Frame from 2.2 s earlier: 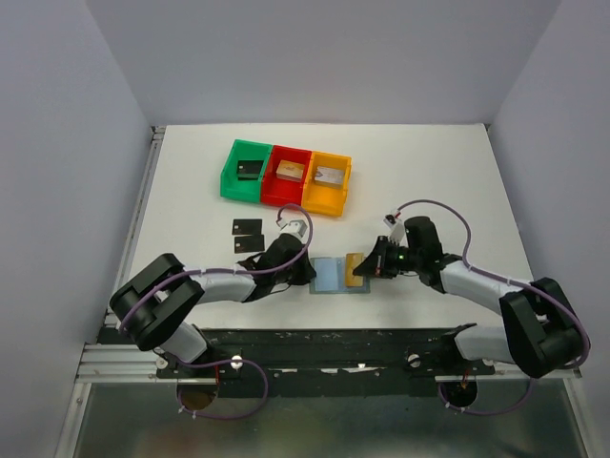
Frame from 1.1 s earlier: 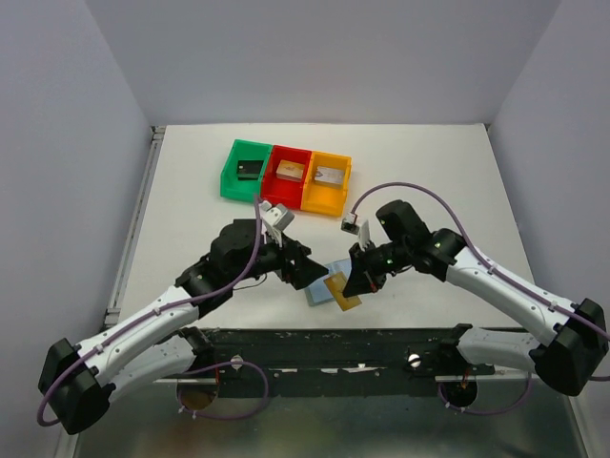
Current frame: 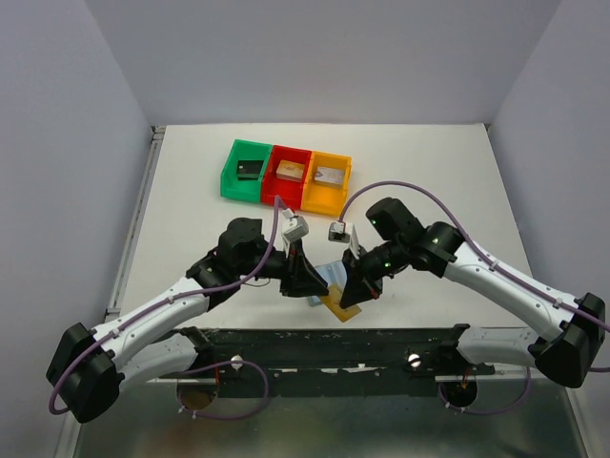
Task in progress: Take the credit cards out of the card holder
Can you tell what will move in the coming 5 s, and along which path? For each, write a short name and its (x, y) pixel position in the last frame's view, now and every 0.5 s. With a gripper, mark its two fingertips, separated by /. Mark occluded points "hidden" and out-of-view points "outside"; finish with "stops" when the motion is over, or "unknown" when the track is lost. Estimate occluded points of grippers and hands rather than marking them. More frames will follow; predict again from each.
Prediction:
gold credit card: (340, 302) (327, 280) (315, 261) (308, 252) (317, 244) (344, 221) (365, 204) (372, 202) (371, 201) (371, 206) (372, 211)
robot's left gripper: (328, 286)/(329, 293) (329, 294)/(329, 294) (297, 260)/(297, 260) (292, 253)/(292, 253) (292, 252)/(292, 252) (287, 239)/(292, 258) (274, 240)/(288, 245) (275, 247)/(290, 250) (278, 252)/(293, 254) stops
robot's right gripper: (342, 304)/(342, 304) (340, 302)/(344, 291) (348, 260)/(358, 249) (330, 261)/(335, 251) (325, 258)/(326, 254) (331, 252)/(331, 252) (389, 219)/(389, 219) (380, 204)/(380, 204) (380, 203)/(380, 203) (383, 211)/(383, 211) (388, 209)/(394, 213)

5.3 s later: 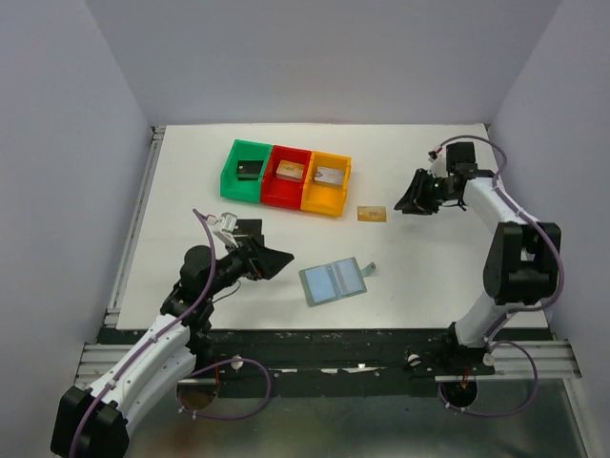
robot's left gripper: (276, 254)/(292, 254) (288, 261)/(313, 258) (291, 270)/(315, 266) (299, 272)/(320, 273) (310, 272)/(328, 276) (325, 275)/(345, 281) stops
robot's right gripper: (394, 207)/(402, 211) (367, 254)/(391, 252) (368, 268)/(384, 267) (368, 269)/(370, 268) (361, 269)/(361, 269) (358, 273)/(358, 273) stops

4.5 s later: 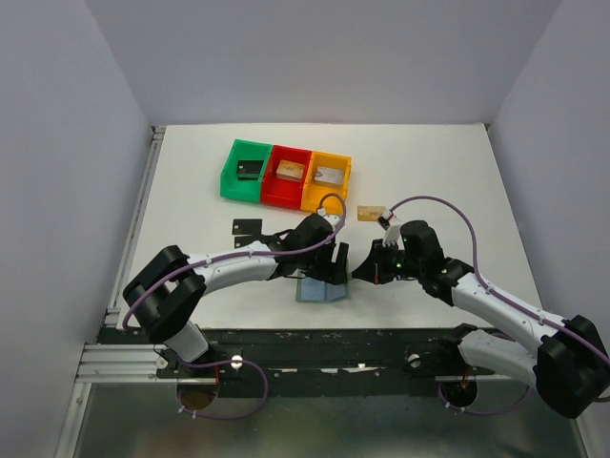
robot's left gripper: (324, 274)/(347, 281) (324, 275)/(345, 281) (319, 273)/(341, 278) (315, 271)/(337, 276) (315, 272)/(336, 278) (324, 271)/(345, 278) (317, 271)/(338, 278) (301, 275)/(321, 281) (299, 260)/(321, 266) (313, 274)/(314, 274) (310, 280)/(311, 280)
robot's right gripper: (354, 273)/(354, 273) (354, 273)/(354, 273) (354, 273)/(354, 273) (356, 273)/(356, 273) (358, 273)/(358, 273) (362, 275)/(362, 275) (363, 275)/(363, 275) (364, 278)/(369, 278) (357, 261)/(372, 257) (332, 272)/(341, 271) (330, 279)/(338, 279)

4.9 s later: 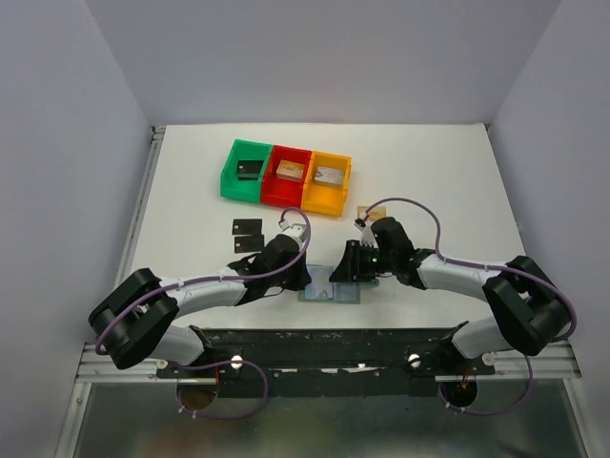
robot's right gripper: (330, 279)/(339, 279) (327, 280)/(335, 280) (325, 279)/(331, 280) (323, 282)/(329, 282) (322, 284)/(326, 285) (320, 281)/(324, 283) (318, 282)/(322, 284) (318, 283)/(322, 285) (320, 285)/(325, 287) (323, 285)/(327, 286) (327, 285)/(330, 286)

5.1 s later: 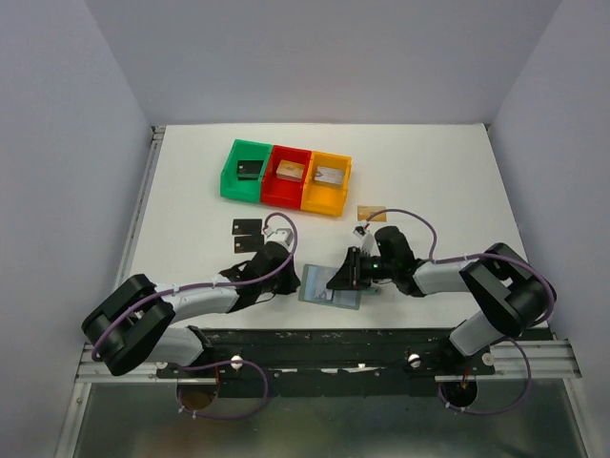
silver credit card: (326, 285) (327, 282) (324, 282) (324, 280) (325, 278) (324, 279) (326, 280) (329, 279) (335, 278) (340, 278) (348, 280)
robot's left gripper: (299, 282)/(299, 282) (299, 281)/(299, 281) (300, 280)/(300, 280) (312, 279)/(312, 279) (312, 279)/(312, 279) (307, 281)/(308, 281) (307, 282)/(307, 282) (307, 281)/(307, 281) (307, 281)/(307, 281) (307, 281)/(307, 281) (302, 287)/(302, 287)
robot's right gripper: (328, 285)/(331, 286) (331, 282)/(334, 283) (326, 281)/(330, 283) (323, 279)/(328, 281) (319, 276)/(324, 279) (321, 279)/(325, 281) (323, 282)/(328, 283) (327, 279)/(331, 280) (332, 277)/(335, 278) (339, 279)/(339, 279) (348, 282)/(348, 282)

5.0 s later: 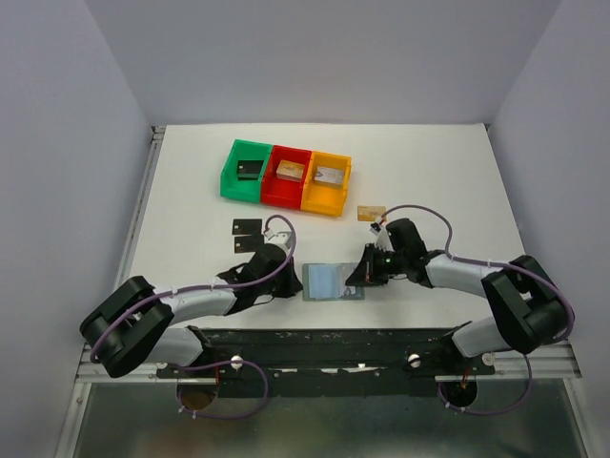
silver credit card: (348, 280) (352, 276) (348, 266) (337, 295) (339, 301) (338, 300) (311, 255) (304, 244) (308, 236) stops
robot's left gripper: (302, 287)/(302, 287) (298, 288)/(298, 288) (292, 265)/(313, 271) (315, 266)/(325, 282) (326, 284)/(328, 295) (330, 295)/(330, 295) (306, 252)/(306, 252) (295, 245)/(295, 245) (303, 232)/(303, 232) (304, 228)/(308, 225) (282, 229)/(299, 216)
robot's right gripper: (348, 282)/(348, 282) (358, 284)/(358, 284) (351, 270)/(351, 270) (342, 297)/(342, 297) (342, 305)/(342, 305) (342, 305)/(342, 304) (359, 268)/(370, 255) (362, 271)/(376, 263) (357, 270)/(371, 264) (355, 271)/(370, 265) (357, 268)/(378, 261)

